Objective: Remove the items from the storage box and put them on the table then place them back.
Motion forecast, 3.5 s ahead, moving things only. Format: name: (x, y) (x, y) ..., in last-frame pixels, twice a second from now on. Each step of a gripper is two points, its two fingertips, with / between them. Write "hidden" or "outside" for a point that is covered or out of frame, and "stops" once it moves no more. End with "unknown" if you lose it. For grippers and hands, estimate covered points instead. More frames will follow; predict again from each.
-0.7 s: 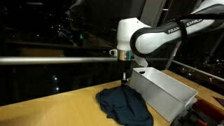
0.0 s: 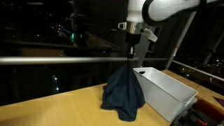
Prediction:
dark navy cloth: (124, 94) (138, 80) (153, 67) (162, 59) (154, 74) (156, 80) (157, 82) (157, 83)
gripper: (129, 62)/(129, 63) (145, 32)/(145, 32) (170, 13)/(170, 13) (171, 28)/(171, 28) (166, 59)/(166, 59) (164, 69)/(164, 70) (163, 68)/(163, 71) (163, 71)/(164, 76)

